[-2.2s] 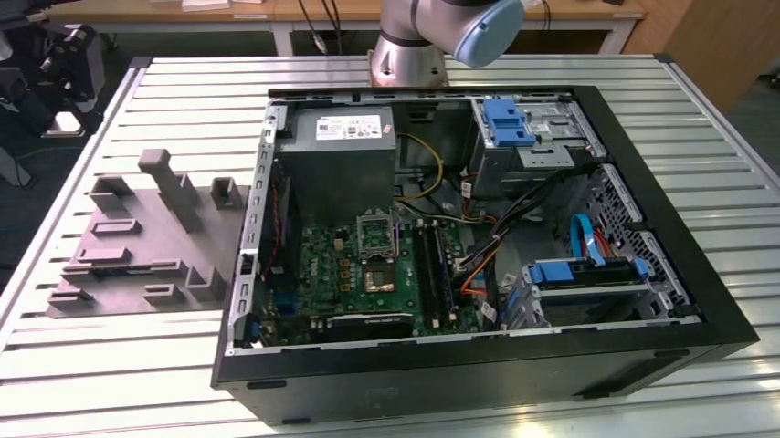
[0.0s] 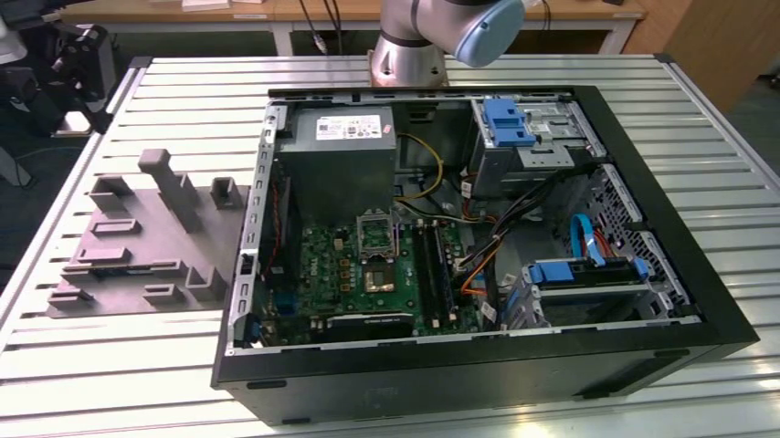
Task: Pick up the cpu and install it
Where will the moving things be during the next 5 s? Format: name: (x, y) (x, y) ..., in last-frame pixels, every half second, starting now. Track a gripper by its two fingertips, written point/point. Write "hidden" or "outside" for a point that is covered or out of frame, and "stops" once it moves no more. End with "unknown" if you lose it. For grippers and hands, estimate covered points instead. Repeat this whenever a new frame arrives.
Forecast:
square silver CPU chip: (74, 123) (79, 123) (83, 123) (88, 123) (91, 123) (94, 123) (98, 123) (101, 123) (103, 123) stops
gripper: (104, 137)/(64, 138) (117, 136)/(77, 137) (118, 136)/(79, 137) (119, 136)/(80, 137) (119, 136)/(80, 137) (120, 136)/(81, 137) (126, 136)/(87, 136) (130, 135)/(91, 136) stops

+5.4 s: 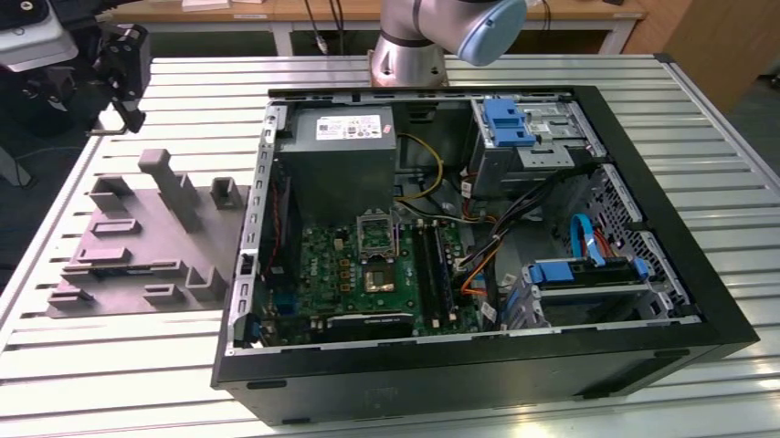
square silver CPU chip: (108, 123) (110, 123) (111, 123) (114, 123) (118, 123) (122, 122) (127, 122) (132, 122) (137, 122) (142, 122) (144, 122)
gripper: (136, 135)/(97, 136) (138, 135)/(99, 136) (139, 135)/(100, 136) (140, 135)/(101, 136) (145, 134)/(107, 135) (147, 134)/(108, 135) (150, 134)/(111, 135) (157, 134)/(118, 135) (164, 133)/(125, 134) stops

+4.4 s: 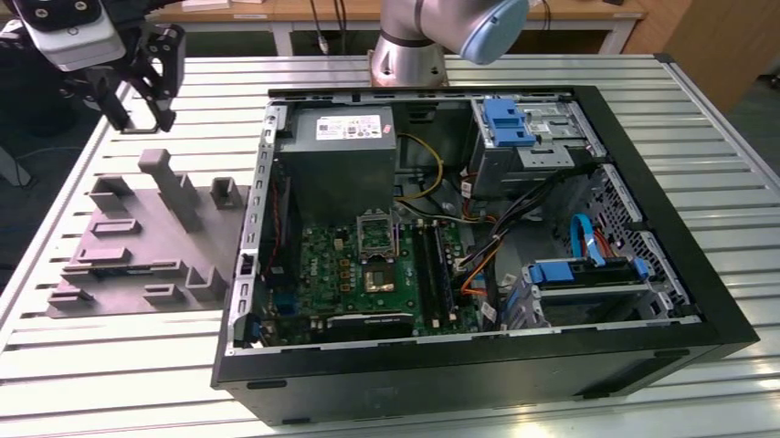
gripper: (167, 133)/(128, 134) (169, 133)/(131, 134) (171, 133)/(132, 134) (172, 133)/(133, 134) (173, 133)/(134, 134) (174, 133)/(136, 134) (176, 133)/(137, 134) (177, 133)/(138, 134) stops

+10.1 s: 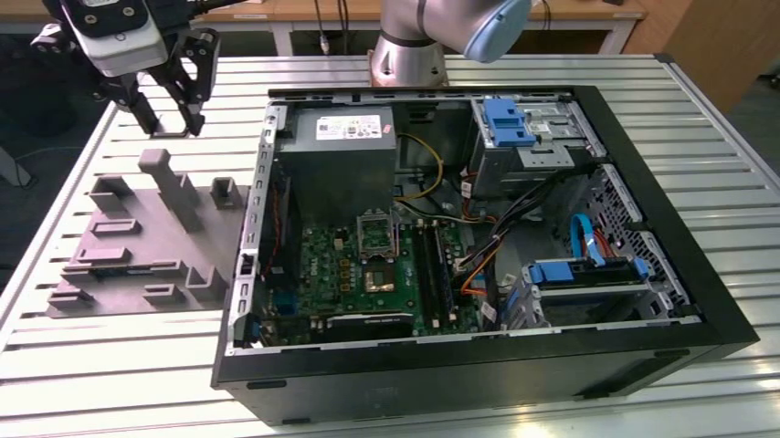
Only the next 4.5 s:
square silver CPU chip: (171, 125) (172, 125) (174, 125) (176, 125) (179, 125) (185, 125) (189, 124) (191, 124) stops
gripper: (196, 136)/(158, 137) (198, 136)/(159, 137) (199, 136)/(161, 137) (201, 136)/(162, 137) (205, 136)/(167, 136) (211, 135)/(172, 136) (215, 135)/(176, 136) (217, 135)/(179, 136) stops

